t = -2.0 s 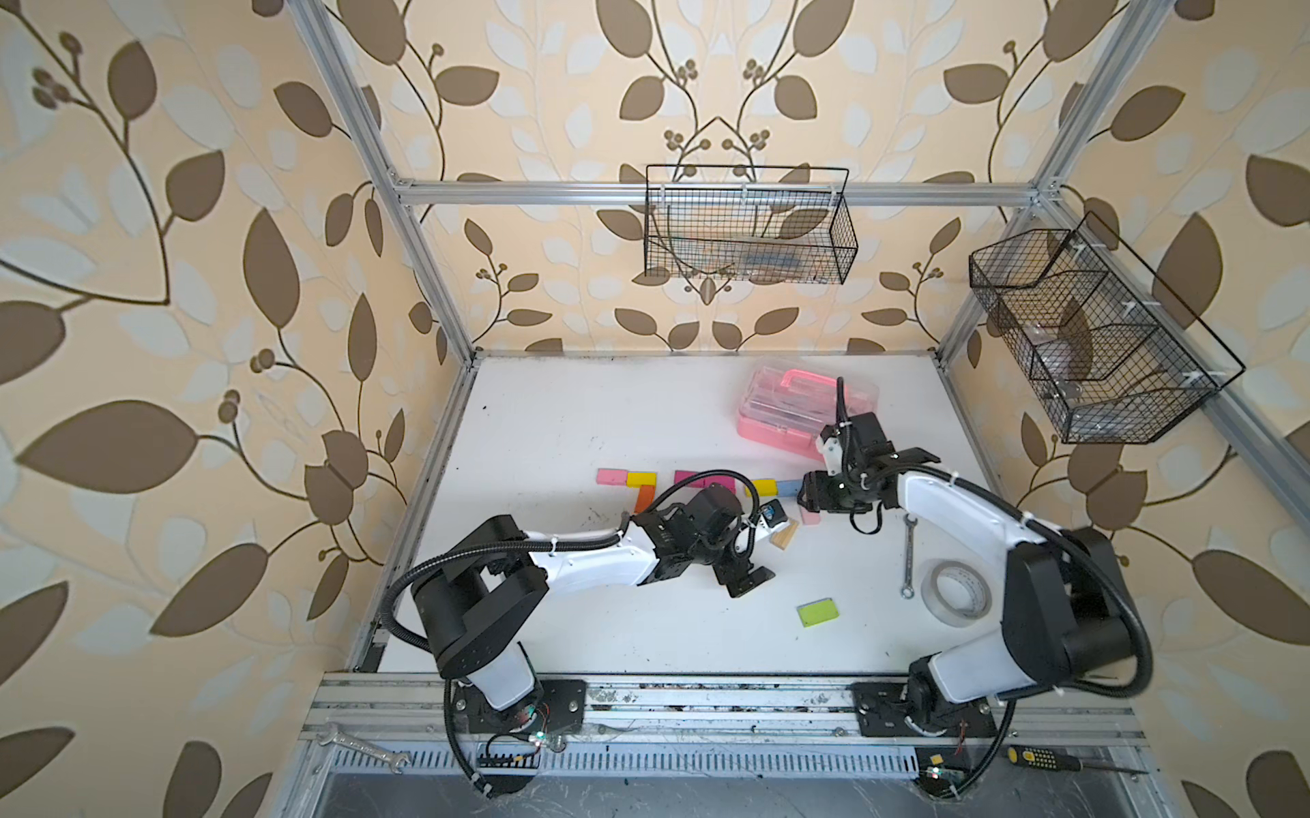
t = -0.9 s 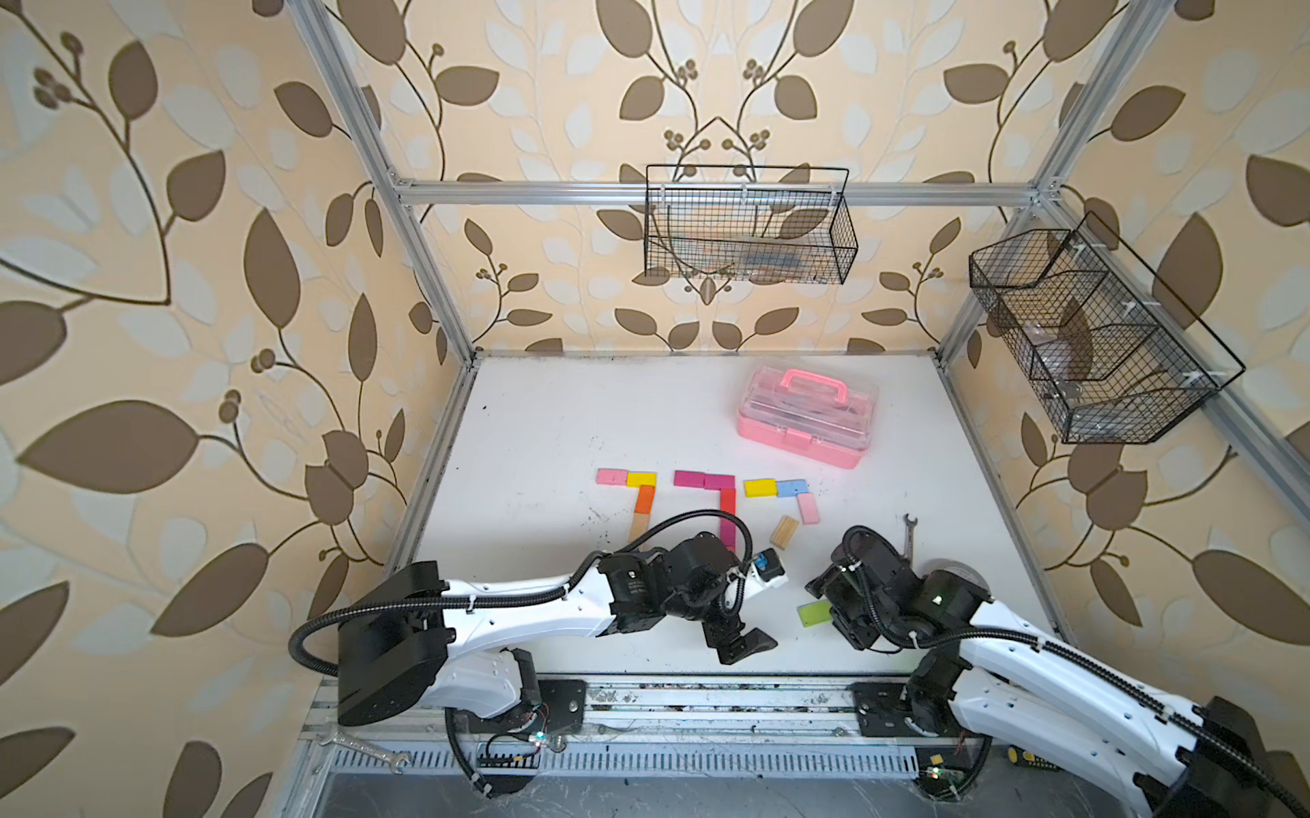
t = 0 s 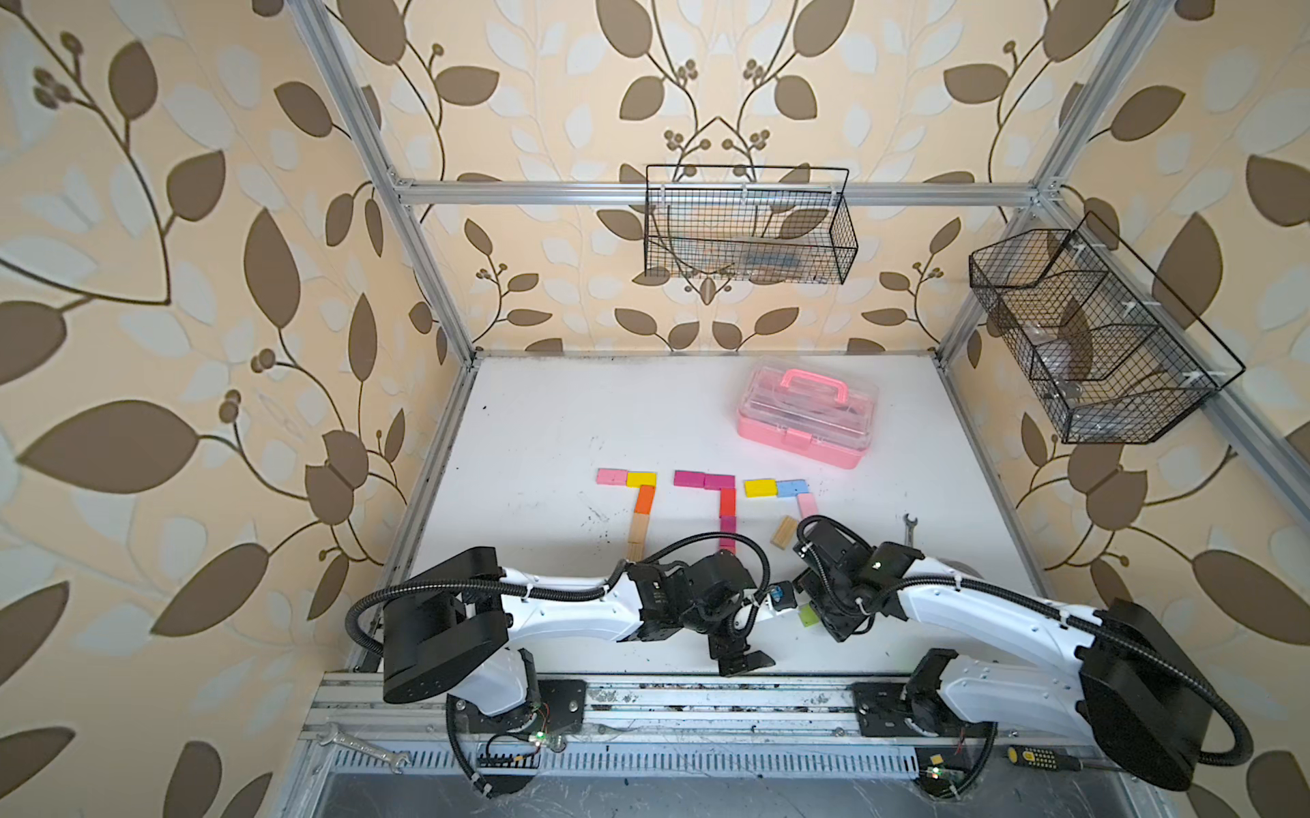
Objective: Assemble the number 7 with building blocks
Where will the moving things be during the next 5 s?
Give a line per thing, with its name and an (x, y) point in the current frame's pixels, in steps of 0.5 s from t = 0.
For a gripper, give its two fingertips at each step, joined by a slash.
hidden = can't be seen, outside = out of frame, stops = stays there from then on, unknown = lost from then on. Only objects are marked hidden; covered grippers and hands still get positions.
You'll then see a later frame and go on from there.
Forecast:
green block: (817, 611) (817, 613) (823, 564) (823, 540) (821, 550) (818, 543) stops
robot's left gripper: (760, 600)/(771, 662) (756, 597)/(767, 660) (755, 582)/(775, 641) (763, 570)/(788, 625) (755, 555)/(783, 605) (758, 556)/(786, 606) (758, 555)/(787, 605) (758, 555)/(786, 605) (736, 538)/(767, 587) (708, 529)/(743, 575) (707, 536)/(741, 581)
robot's right gripper: (800, 591)/(826, 623) (811, 610)/(821, 619) (814, 557)/(825, 563) (818, 541)/(830, 542) (813, 552)/(824, 551) (810, 545)/(821, 544) (810, 544)/(821, 542) (803, 540)/(832, 537) (767, 503)/(806, 507) (761, 524)/(792, 538) (774, 527)/(802, 543)

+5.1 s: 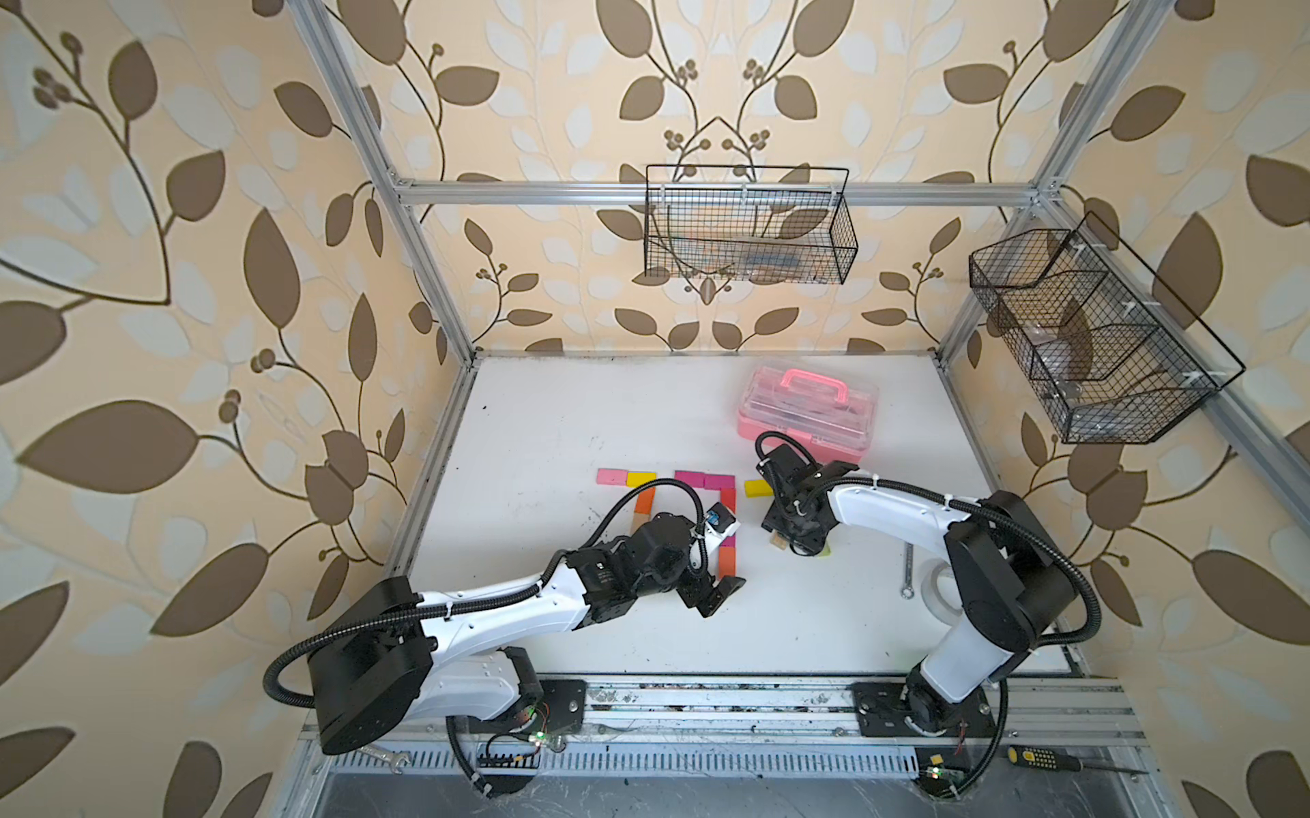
tan wooden block: (784, 532) (762, 538) (802, 560) (825, 573) stops
robot's left gripper: (708, 536)/(742, 581) (708, 536)/(742, 582) (726, 563)/(755, 614) (769, 574)/(794, 628) stops
robot's right gripper: (774, 527)/(800, 542) (756, 542)/(761, 544) (802, 563)/(811, 566) (823, 583)/(833, 583) (816, 579)/(831, 579) (815, 579)/(847, 579) (820, 577)/(848, 578) (818, 575)/(849, 575) (811, 567)/(841, 569) (807, 560)/(835, 562) (803, 558)/(831, 560)

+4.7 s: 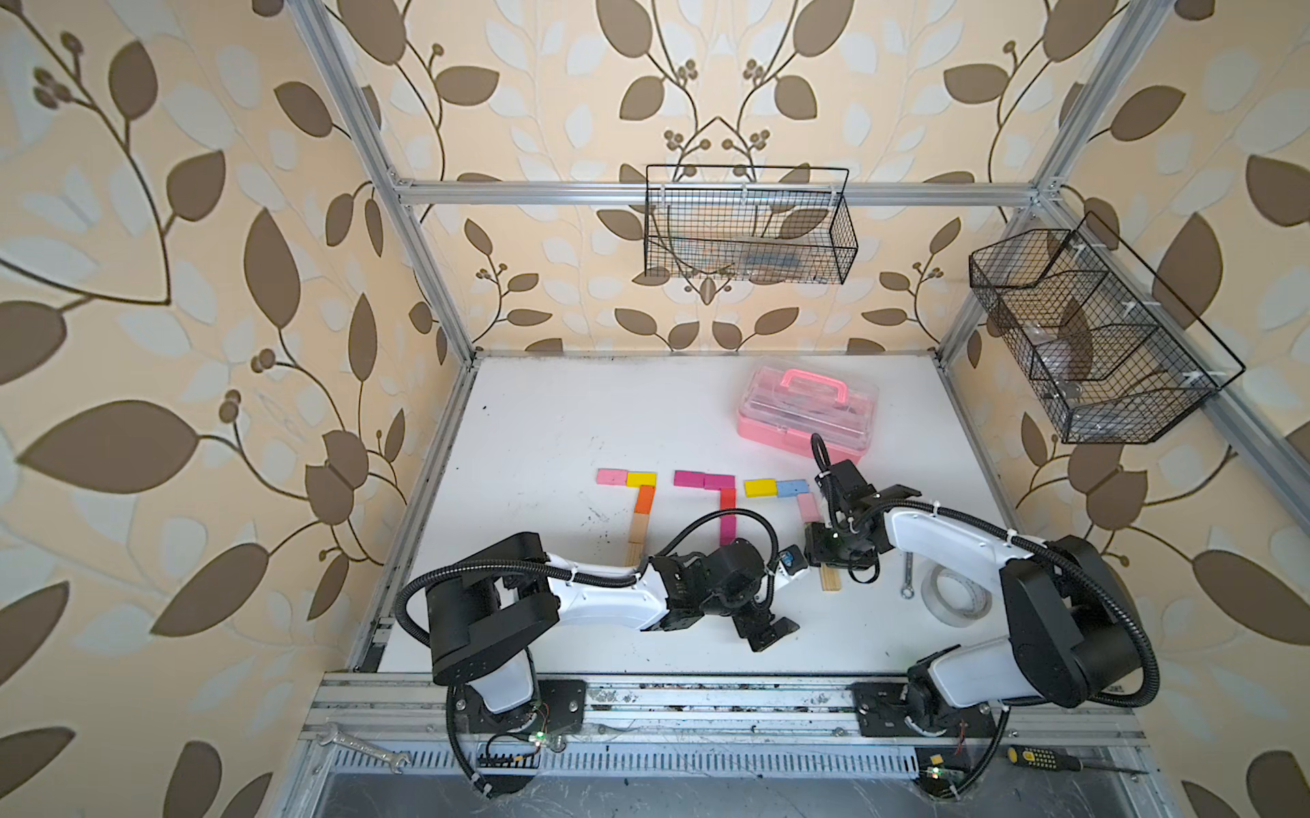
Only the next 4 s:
robot's left gripper: (770, 573)/(796, 627) (770, 573)/(795, 627) (712, 488)/(756, 525) (554, 472)/(618, 471) (468, 493)/(529, 479) (509, 479)/(561, 473) stops
robot's right gripper: (805, 559)/(834, 562) (804, 557)/(831, 560) (827, 462)/(856, 466) (875, 470)/(899, 472) (891, 475)/(921, 482) (882, 474)/(913, 477) (860, 476)/(889, 475) (848, 474)/(897, 472) (848, 474)/(899, 473)

